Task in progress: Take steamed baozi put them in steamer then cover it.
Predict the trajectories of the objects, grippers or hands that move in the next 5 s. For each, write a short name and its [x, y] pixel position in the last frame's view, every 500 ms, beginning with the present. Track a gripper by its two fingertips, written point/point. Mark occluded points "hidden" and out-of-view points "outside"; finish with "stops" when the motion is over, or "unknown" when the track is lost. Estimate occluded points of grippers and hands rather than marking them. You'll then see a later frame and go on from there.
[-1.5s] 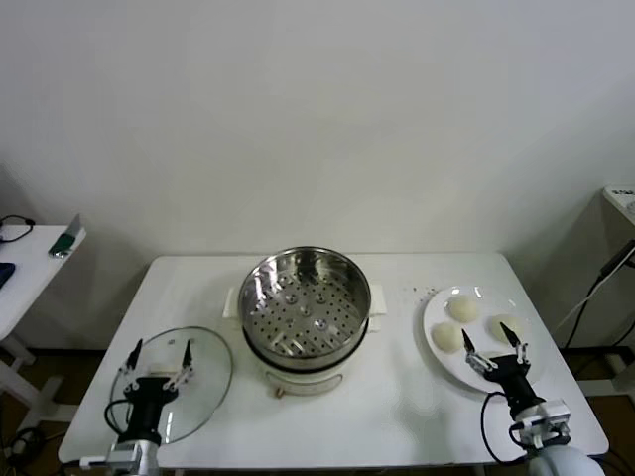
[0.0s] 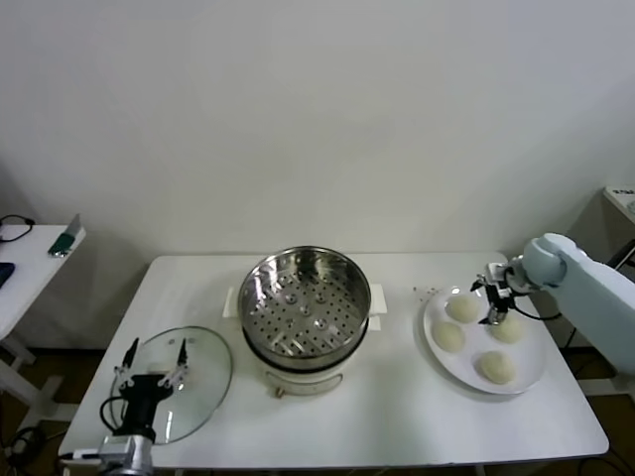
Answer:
white steamed baozi: [462, 308] [461, 308] [461, 308] [459, 307] [457, 291] [400, 226] [369, 247] [338, 268] [307, 289] stops
robot's left gripper: [136, 338]/[182, 338] [127, 339]/[174, 337] [121, 343]/[168, 340] [121, 344]/[168, 342] [117, 348]/[164, 345] [119, 355]/[167, 351] [117, 357]/[165, 353] [116, 358]/[165, 354] stops
robot's right gripper: [474, 292]/[481, 324] [467, 291]/[477, 321] [464, 297]/[474, 325] [463, 297]/[473, 322] [447, 270]/[461, 293] [371, 214]/[395, 234] [305, 242]/[338, 248] [295, 280]/[326, 279] [291, 288]/[327, 286] [310, 260]/[348, 266] [390, 248]/[413, 280]

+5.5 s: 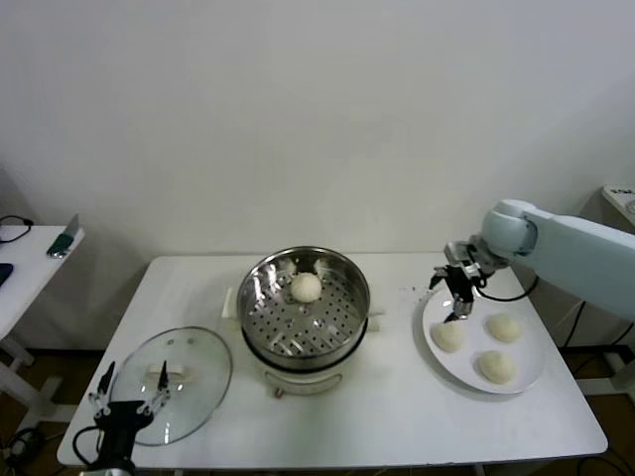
white steamed baozi: [447, 336] [447, 336] [447, 336] [447, 326] [421, 301] [351, 272] [299, 271] [280, 306] [278, 319] stops
robot's left gripper: [112, 362]/[162, 360] [111, 368]/[161, 366] [112, 372]/[161, 369] [112, 373]/[161, 370] [121, 369]/[170, 368] [130, 368]/[178, 368] [131, 361]/[179, 363] [129, 360]/[177, 362] [127, 359]/[176, 361] [128, 360]/[176, 362] [120, 359]/[170, 360]
robot's right gripper: [438, 296]/[451, 330] [449, 317]/[458, 349] [447, 323]/[455, 353] [452, 320]/[459, 347] [424, 261]/[430, 288] [344, 232]/[349, 261] [289, 268]/[296, 298] [282, 298]/[289, 328] [282, 300]/[291, 333] [330, 268]/[344, 302] [426, 289]/[443, 324]

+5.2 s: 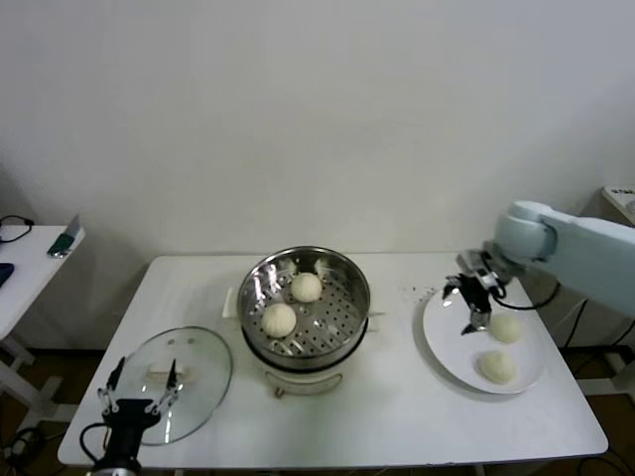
white steamed baozi: [496, 367] [496, 367] [496, 367] [492, 364] [482, 339] [435, 275] [350, 263] [320, 314] [314, 340] stops
robot's left gripper: [122, 358]/[172, 359] [120, 365]/[170, 366] [118, 371]/[169, 372] [118, 372]/[168, 372] [118, 371]/[168, 371] [122, 372]/[172, 373] [118, 373]/[168, 374] [113, 383]/[163, 383] [118, 383]/[167, 383] [120, 384]/[169, 385] [126, 375]/[174, 377]
robot's right gripper: [456, 307]/[473, 343] [498, 345]/[517, 382] [495, 350]/[513, 386] [488, 352]/[505, 381] [477, 327]/[497, 353] [414, 257]/[446, 269] [328, 271]/[363, 271] [305, 323]/[340, 318] [299, 347]/[336, 340] [303, 315]/[343, 310] [369, 252]/[402, 274]

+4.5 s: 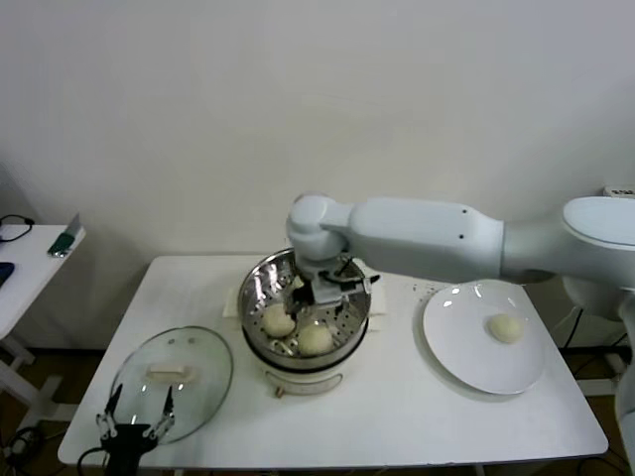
white steamed baozi: [505, 327] [505, 327] [505, 327] [505, 327] [504, 327] [503, 326] [491, 307] [461, 271] [394, 234] [351, 268] [339, 288]
robot's left gripper: [120, 384]/[169, 385] [126, 375]/[174, 377] [127, 370]/[176, 372] [125, 373]/[174, 375] [120, 380]/[169, 381] [119, 383]/[169, 384] [119, 385]/[168, 385] [129, 376]/[178, 378] [143, 365]/[191, 369] stops
robot's right gripper: [303, 315]/[343, 310] [369, 252]/[402, 274] [468, 277]/[487, 310] [510, 306]/[525, 339] [507, 313]/[519, 345] [503, 314]/[514, 345] [502, 312]/[510, 338] [458, 253]/[462, 278] [386, 221]/[388, 249] [347, 259]/[352, 287] [338, 286]/[344, 314]

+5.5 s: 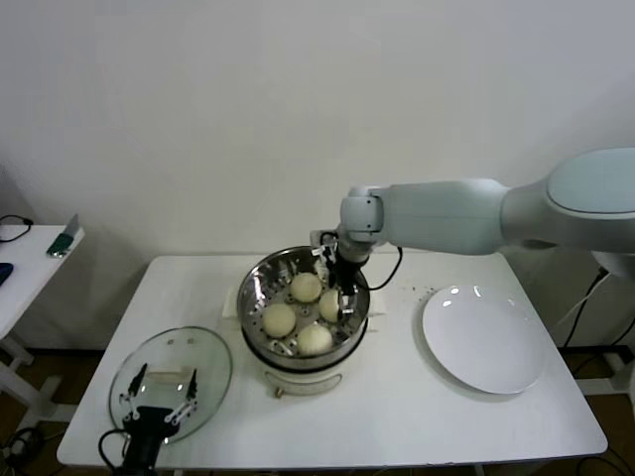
glass lid with white handle: [171, 385] [171, 385] [171, 385] [171, 385] [171, 385] [171, 385] [171, 385] [169, 384] [166, 382] [144, 360] [138, 336]
robot's left gripper: [145, 363]/[193, 368] [141, 363]/[189, 368] [134, 353]/[183, 357] [133, 344]/[183, 351] [141, 342]/[176, 363] [159, 350]/[169, 375] [168, 347]/[170, 372] [166, 332]/[170, 355] [166, 336]/[169, 348] [149, 332]/[150, 335] [117, 293]/[119, 295]
robot's right gripper: [336, 287]/[343, 320] [340, 267]/[348, 300] [344, 231]/[342, 268] [388, 201]/[366, 231] [461, 224]/[425, 239] [500, 287]/[461, 294] [514, 310]/[475, 316] [518, 322]/[478, 329] [518, 326]/[478, 333] [521, 322]/[481, 330] [513, 310]/[474, 319]

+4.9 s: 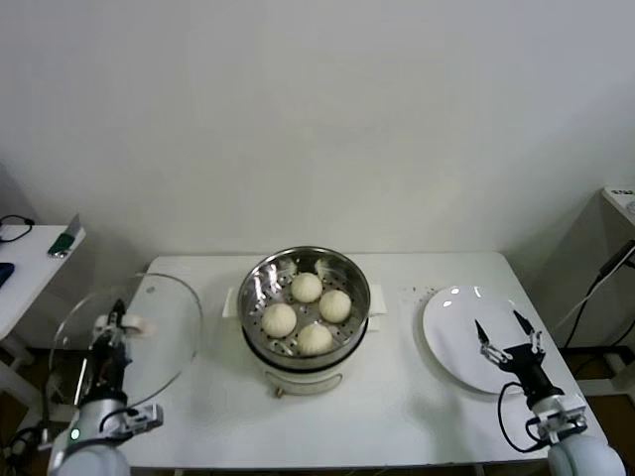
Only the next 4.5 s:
glass lid with white handle: [126, 343] [187, 309] [247, 283] [296, 291] [303, 300] stops
robot's left gripper: [122, 304]/[123, 307] [148, 248]/[150, 250] [239, 238]/[240, 241] [292, 246]/[293, 249] [303, 255]/[304, 258] [304, 256]/[304, 259] [304, 261]/[304, 264] [301, 254]/[303, 268] [285, 252]/[292, 282] [247, 257]/[263, 288]
robot's right gripper: [516, 313]/[477, 322] [498, 301]/[460, 311] [493, 301]/[455, 310] stops

